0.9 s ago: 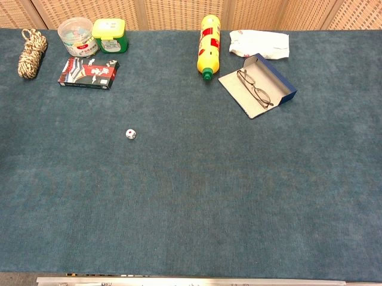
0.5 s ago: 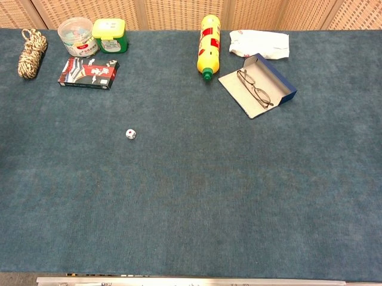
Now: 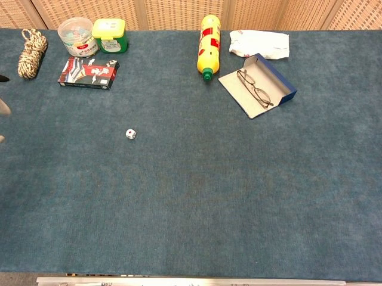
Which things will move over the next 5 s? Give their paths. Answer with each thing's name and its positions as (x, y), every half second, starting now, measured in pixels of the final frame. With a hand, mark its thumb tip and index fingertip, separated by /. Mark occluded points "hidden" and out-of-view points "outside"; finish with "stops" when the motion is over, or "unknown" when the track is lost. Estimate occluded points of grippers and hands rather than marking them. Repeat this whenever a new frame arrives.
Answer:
small white die: (131, 134) (131, 134) (131, 134) (131, 134) (131, 134) (131, 134) (131, 134) (131, 133) (132, 127) (133, 124) (133, 124)
five-fingered robot hand: (4, 138)/(10, 113) (54, 170)/(65, 150) (83, 169)/(99, 143) (105, 169)/(124, 139) (109, 167)/(127, 138) (109, 166)/(125, 140) (112, 166)/(128, 142) (115, 163)/(131, 139) (116, 155)/(132, 132) (120, 154)/(135, 129) (121, 153)/(136, 129)

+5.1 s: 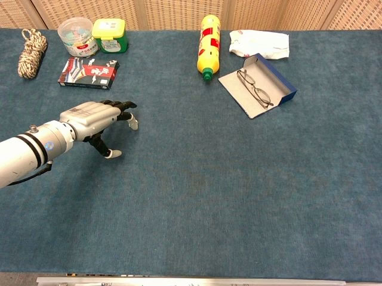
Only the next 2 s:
small white die: (133, 124) (132, 121) (132, 118) (132, 116) (133, 116)
five-fingered robot hand: (121, 153)/(135, 129) (120, 149)/(134, 126) (120, 145)/(134, 122) (120, 139)/(134, 116) (119, 136)/(134, 111)

